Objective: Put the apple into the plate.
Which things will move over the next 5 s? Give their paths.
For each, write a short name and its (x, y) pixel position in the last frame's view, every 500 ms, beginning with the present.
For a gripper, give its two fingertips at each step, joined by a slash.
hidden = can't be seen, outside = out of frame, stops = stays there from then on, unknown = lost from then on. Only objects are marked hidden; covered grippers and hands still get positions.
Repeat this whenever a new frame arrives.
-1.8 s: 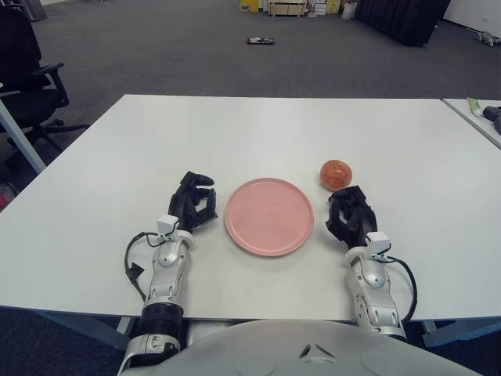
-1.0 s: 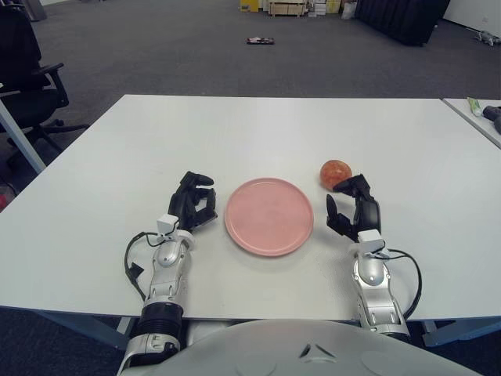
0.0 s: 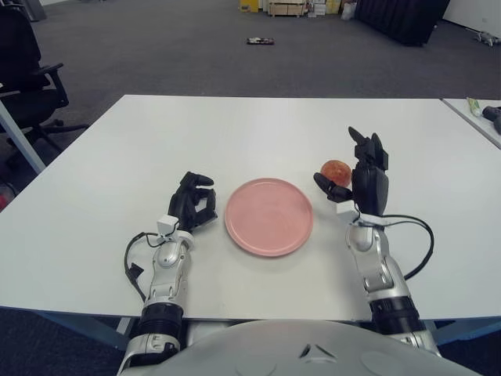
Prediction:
red apple: (336, 175) (336, 175) (336, 175) (333, 173) (330, 170) (327, 167) (324, 165) (325, 162) (325, 160) (323, 164) (322, 166)
right gripper: (315, 175)/(349, 128) (320, 168)/(359, 118) (323, 177)/(356, 132) (320, 179)/(349, 138) (318, 180)/(343, 144) (316, 181)/(336, 147) (315, 180)/(330, 145) (317, 175)/(329, 141) (320, 174)/(324, 143) (316, 178)/(316, 147) (316, 181)/(313, 150)

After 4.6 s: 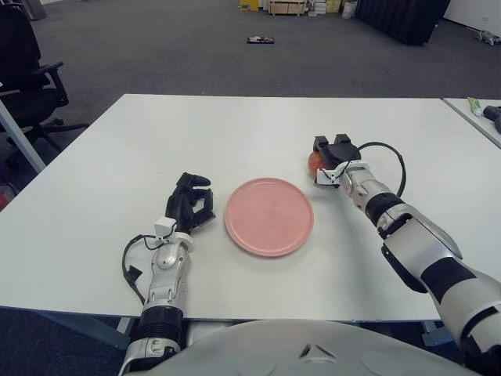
red apple: (323, 164) (322, 166) (321, 168) (323, 169) (318, 162) (308, 165) (304, 169) stops
right gripper: (315, 179)/(315, 148) (316, 181)/(313, 151) (317, 183)/(311, 154) (318, 183)/(313, 154) (313, 176)/(310, 145) (308, 166)/(305, 144) (297, 175)/(292, 157) (288, 189)/(282, 173) (287, 196)/(278, 175) (288, 195)/(276, 158) (290, 194)/(274, 141)

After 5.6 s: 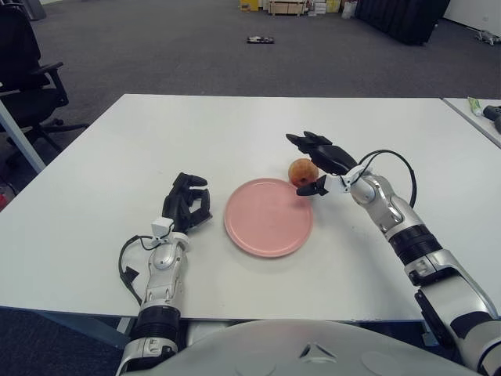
red apple: (304, 173) (304, 173) (304, 171) (301, 172) (296, 172) stops
right gripper: (297, 193)/(287, 136) (305, 191)/(298, 141) (306, 190)/(303, 149) (305, 192)/(305, 156) (301, 190)/(299, 157) (299, 186)/(294, 154) (300, 180)/(293, 147) (299, 173)/(291, 140) (297, 168)/(288, 136) (294, 163)/(286, 131) (288, 164)/(282, 135)

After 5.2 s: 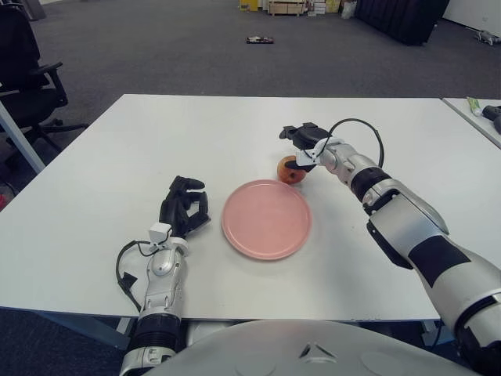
red apple: (292, 170) (293, 164) (295, 164) (297, 164) (297, 166) (298, 167) (301, 168) (301, 168) (299, 161) (291, 146) (276, 152)
right gripper: (286, 164)/(280, 137) (288, 180)/(283, 149) (291, 180)/(289, 148) (294, 179)/(295, 148) (294, 180)/(297, 150) (298, 184)/(296, 152) (301, 186)/(297, 153) (301, 185)/(297, 152) (300, 179)/(295, 145) (292, 167)/(284, 130) (278, 175)/(263, 133)

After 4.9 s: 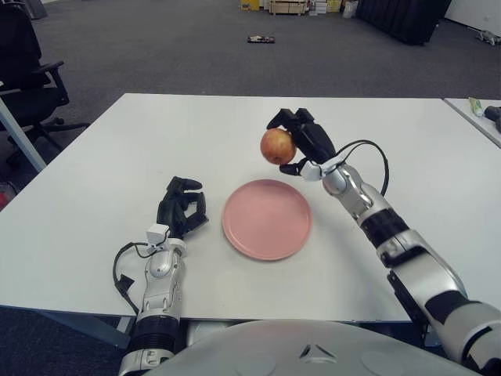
red apple: (279, 146) (263, 175) (261, 215) (265, 237) (265, 229) (259, 224) (253, 218) (261, 199) (268, 188) (268, 209) (253, 216)
right gripper: (280, 168)/(268, 128) (271, 200)/(244, 156) (276, 236)/(239, 201) (283, 253)/(243, 225) (280, 245)/(244, 215) (276, 244)/(239, 209) (271, 244)/(232, 195) (282, 236)/(230, 157) (306, 219)/(264, 118) (327, 200)/(320, 106) (349, 183)/(348, 128)

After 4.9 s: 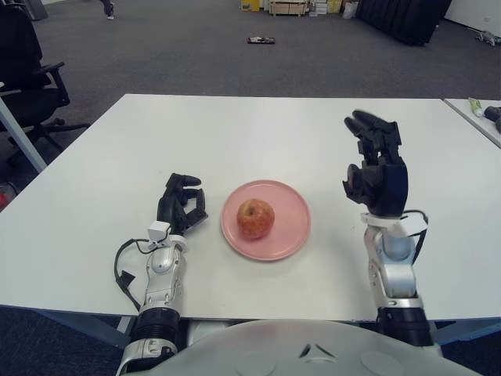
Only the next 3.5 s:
red apple: (255, 219) (244, 204) (253, 196) (262, 194) (266, 211) (265, 222) (266, 216) (261, 201)
right gripper: (345, 184)/(346, 120) (362, 179)/(356, 161) (363, 187)/(358, 177) (364, 193)/(359, 190) (364, 196)/(358, 195) (363, 199)/(356, 197) (360, 201)/(354, 200) (356, 201)/(349, 202)

